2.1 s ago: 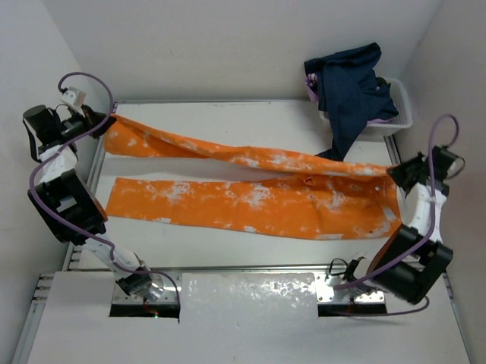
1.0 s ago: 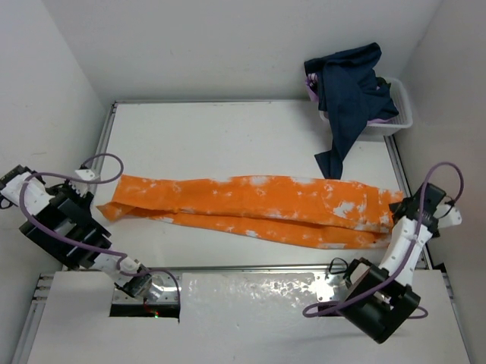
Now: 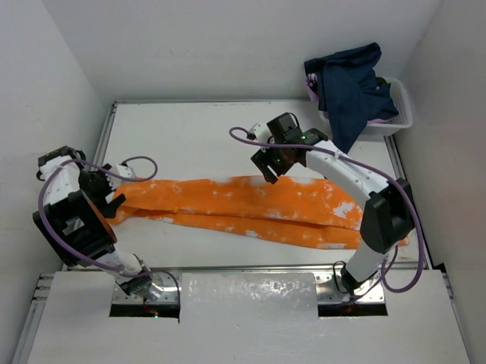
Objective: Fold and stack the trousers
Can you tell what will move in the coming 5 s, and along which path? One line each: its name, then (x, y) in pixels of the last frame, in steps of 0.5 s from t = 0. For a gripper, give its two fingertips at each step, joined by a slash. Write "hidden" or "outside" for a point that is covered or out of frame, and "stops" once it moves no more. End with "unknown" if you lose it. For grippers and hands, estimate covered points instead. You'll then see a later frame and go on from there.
orange tie-dye trousers: (272, 209) (272, 209) (266, 208) (263, 207) (260, 206) (253, 202) (256, 202) (263, 209) (267, 213) stops
robot's left gripper: (105, 196)/(114, 216) (106, 211)/(106, 211) (101, 174)/(101, 174) (103, 175)/(103, 175) (103, 175)/(103, 175) (107, 167)/(107, 167) (114, 124)/(114, 124) (114, 184)/(114, 184) (109, 201)/(109, 201) (96, 210)/(96, 221) (95, 156)/(104, 166)
robot's right gripper: (268, 178)/(279, 166) (297, 189)/(305, 184) (285, 216)/(291, 203) (283, 223)/(287, 209) (288, 212)/(289, 206) (293, 203)/(293, 203) (302, 185)/(302, 185) (295, 219)/(295, 219) (295, 223)/(295, 223) (293, 235)/(297, 226) (298, 198)/(308, 195)

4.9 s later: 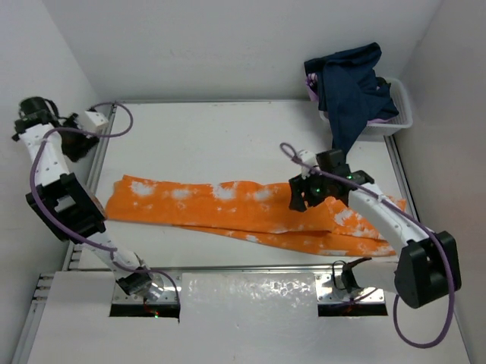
orange tie-dye trousers: (264, 214) (264, 214) (257, 190) (254, 181) (254, 180) (254, 180) (255, 180) (256, 180) (257, 183) (257, 190) (255, 193)
robot's left gripper: (78, 144)/(87, 155) (126, 183)/(136, 191) (110, 178)/(123, 183) (103, 172)/(117, 176) (106, 175)/(120, 178) (106, 175)/(120, 179) (106, 175)/(120, 179) (106, 175)/(120, 179) (107, 175)/(121, 179) (105, 174)/(119, 178) (104, 170)/(118, 173)
robot's right gripper: (291, 205)/(303, 199) (349, 213)/(351, 215) (337, 197)/(339, 198) (344, 157)/(351, 160) (358, 177)/(366, 187) (362, 185)/(371, 196) (363, 189)/(366, 192) (376, 174)/(376, 174) (390, 173)/(390, 173) (376, 224)/(376, 224) (377, 223)/(387, 235)

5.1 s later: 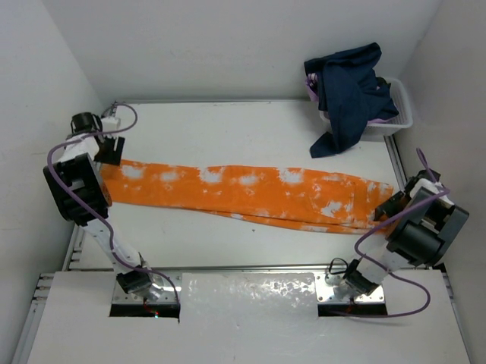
orange tie-dye trousers: (254, 193) (254, 193) (254, 193) (251, 193) (253, 193) (256, 192) (271, 187) (288, 192) stops
robot's left gripper: (99, 160)/(116, 164) (90, 174)/(111, 173) (103, 177)/(121, 175) (105, 176)/(117, 175) (121, 173)/(122, 172) (120, 156)/(121, 156) (180, 136)/(181, 136) (253, 163)/(253, 163) (274, 173)/(286, 188) (237, 119)/(245, 126) (198, 159)/(208, 168)
robot's right gripper: (378, 221)/(390, 235) (383, 193)/(401, 204) (378, 203)/(398, 216) (378, 199)/(397, 212) (380, 194)/(400, 207) (379, 179)/(400, 192) (363, 171)/(385, 182) (353, 176)/(375, 186) (345, 176)/(367, 185) (301, 181)/(310, 183) (280, 173)/(293, 177)

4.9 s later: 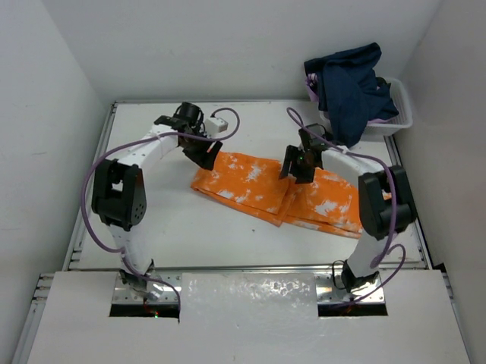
robot's left gripper: (201, 160)/(210, 167) (193, 163)/(204, 172) (191, 163)/(202, 171) (191, 163)/(202, 171) stops
robot's right gripper: (281, 177)/(295, 181) (283, 178)/(287, 179) (285, 176)/(285, 176) (282, 186)/(282, 186) (279, 178)/(279, 178) (262, 180)/(262, 180) (263, 179)/(263, 179) (284, 184)/(291, 188) (285, 188)/(300, 195) (279, 196)/(291, 201) (281, 196)/(284, 197)

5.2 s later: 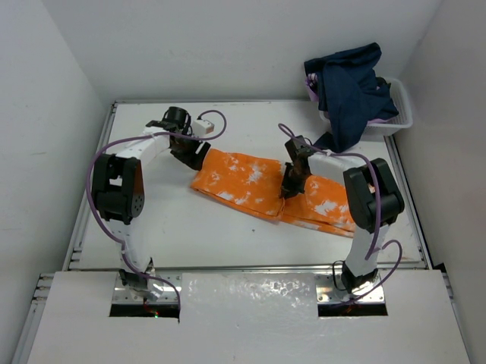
orange tie-dye trousers: (286, 193) (283, 186) (285, 184) (288, 186) (288, 186) (280, 184) (221, 164) (225, 168) (244, 181) (248, 179) (252, 179)
robot's left gripper: (188, 160)/(199, 168) (188, 160)/(200, 168) (188, 155)/(200, 163) (192, 152)/(207, 159) (198, 160)/(211, 165) (207, 165)/(207, 165) (155, 123)/(155, 123) (216, 140)/(216, 140) (237, 150)/(237, 150) (240, 131)/(240, 131) (271, 155)/(271, 155)
robot's right gripper: (282, 197)/(282, 197) (275, 170)/(275, 170) (281, 167)/(281, 167) (283, 182)/(295, 183) (311, 166)/(331, 172) (356, 191)/(375, 203) (351, 189)/(370, 201) (344, 187)/(363, 198) (329, 185)/(348, 194) (291, 203)/(298, 206) (290, 199)/(296, 202)

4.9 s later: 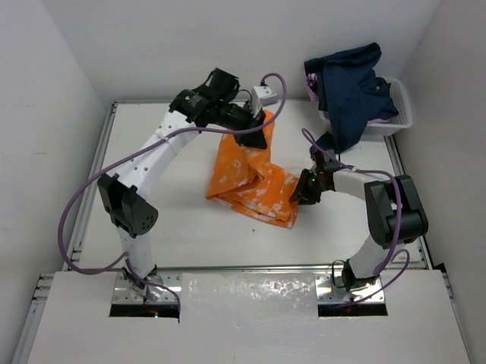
orange tie-dye trousers: (251, 177) (256, 183) (260, 185) (260, 185) (259, 186) (261, 189) (264, 182) (267, 177) stops
robot's left gripper: (266, 146)/(266, 146) (278, 174)/(278, 174) (286, 180)/(289, 189) (286, 150)/(293, 168) (232, 157)/(241, 162) (226, 167)/(236, 171) (210, 164)/(222, 167) (214, 128)/(222, 131) (246, 156)/(246, 156) (232, 151)/(232, 151) (226, 149)/(226, 149)
robot's right gripper: (291, 200)/(295, 202) (286, 190)/(301, 195) (321, 180)/(340, 190) (331, 175)/(341, 181) (282, 172)/(284, 172) (299, 213)/(299, 213) (310, 185)/(312, 186) (295, 160)/(297, 160) (279, 190)/(279, 190) (279, 194)/(279, 194) (282, 195)/(283, 195)

